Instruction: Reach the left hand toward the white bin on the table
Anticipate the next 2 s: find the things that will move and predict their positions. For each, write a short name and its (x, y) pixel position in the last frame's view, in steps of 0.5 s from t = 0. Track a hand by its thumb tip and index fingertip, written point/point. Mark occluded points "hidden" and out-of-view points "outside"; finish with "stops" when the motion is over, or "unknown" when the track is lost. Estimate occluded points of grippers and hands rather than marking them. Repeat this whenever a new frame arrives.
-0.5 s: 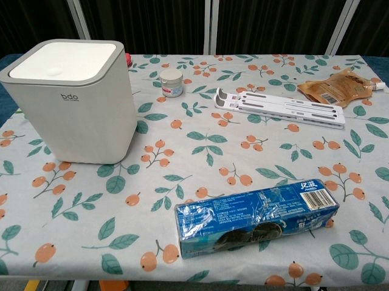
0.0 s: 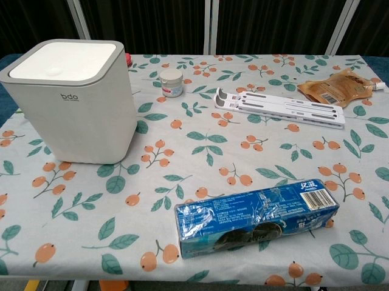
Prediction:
left black robot hand: outside outside (35, 103)/(78, 47) (45, 110)/(78, 62) (38, 91)/(63, 55)

